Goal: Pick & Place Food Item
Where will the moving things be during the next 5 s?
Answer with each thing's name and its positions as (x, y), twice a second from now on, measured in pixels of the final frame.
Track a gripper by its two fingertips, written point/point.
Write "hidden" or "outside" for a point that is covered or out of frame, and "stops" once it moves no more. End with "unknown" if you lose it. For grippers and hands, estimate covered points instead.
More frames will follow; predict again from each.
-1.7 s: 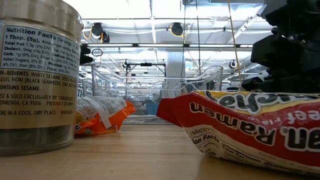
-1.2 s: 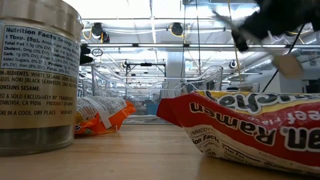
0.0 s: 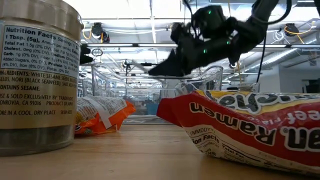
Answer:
gray utensil: (156, 78) (155, 96) (150, 119) stops
right gripper: (149, 72)/(150, 74) (149, 83)/(152, 83) (149, 76)/(156, 71) outside outside outside outside (280, 118)/(298, 118) (264, 109)/(280, 111) (266, 114)/(281, 116) (270, 118)/(284, 120)

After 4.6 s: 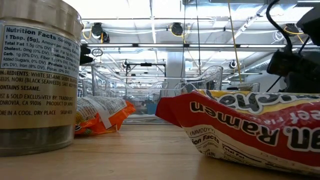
purple metal spoon: hidden hidden hidden hidden (262, 94) (261, 93) hidden hidden hidden (175, 79) (173, 80)
right gripper: (267, 115)/(282, 118) (270, 119)/(285, 120) (267, 119)/(280, 120) (262, 118)/(269, 119) (250, 97)/(254, 99) (244, 81)/(247, 84) outside outside outside (167, 54)/(169, 56) (164, 56)/(166, 58)

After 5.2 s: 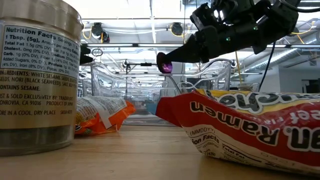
purple metal spoon: (173, 80) (157, 118) (156, 120) stops
right gripper: (164, 57)/(166, 58) (171, 23)/(176, 12) (204, 41)/(207, 41) (204, 55)/(207, 57) (200, 69)/(202, 71) (201, 60)/(203, 62) outside outside outside outside (245, 1)/(250, 3)

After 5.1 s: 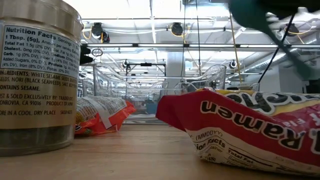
teal spoon: (267, 31) (185, 15) (168, 73) (153, 118) stops
dark metal utensil: hidden hidden hidden hidden hidden hidden hidden hidden hidden (285, 44) (227, 10)
right gripper: (245, 1)/(250, 3) outside (154, 55)/(155, 57) (154, 60)/(157, 65) (178, 3)/(184, 0) outside outside outside outside (295, 62)/(300, 65) outside

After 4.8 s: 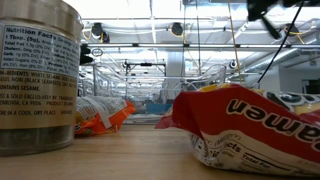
dark metal utensil: (258, 10) (182, 11) (161, 61) (153, 81) (153, 118) stops
left gripper: (90, 51)/(93, 60) (90, 51)/(93, 60) (90, 51)/(93, 60) (90, 51)/(93, 60) (90, 51)/(93, 60) (90, 51)/(93, 60) (90, 51)/(93, 60) (91, 35)/(94, 46) (67, 50)/(76, 55) (46, 74)/(66, 77) (35, 92)/(61, 95)
right gripper: outside (171, 0)/(174, 0) (154, 57)/(156, 58) (146, 80)/(150, 76) (146, 80)/(151, 75) (173, 24)/(178, 13) outside outside outside outside outside

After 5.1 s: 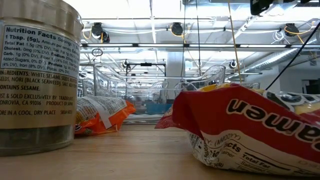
sesame seasoning jar: (34, 75) (34, 75) (34, 75) (34, 75) (34, 75) (39, 75) (51, 76) (56, 76) stops
yellow food package: hidden hidden hidden hidden hidden hidden (50, 53) (29, 82) (15, 101) stops
left gripper: (33, 95)/(60, 98) (33, 100)/(60, 100) (42, 102)/(65, 102) (39, 100)/(58, 100) (40, 89)/(57, 89) (42, 75)/(60, 75) outside outside outside outside outside

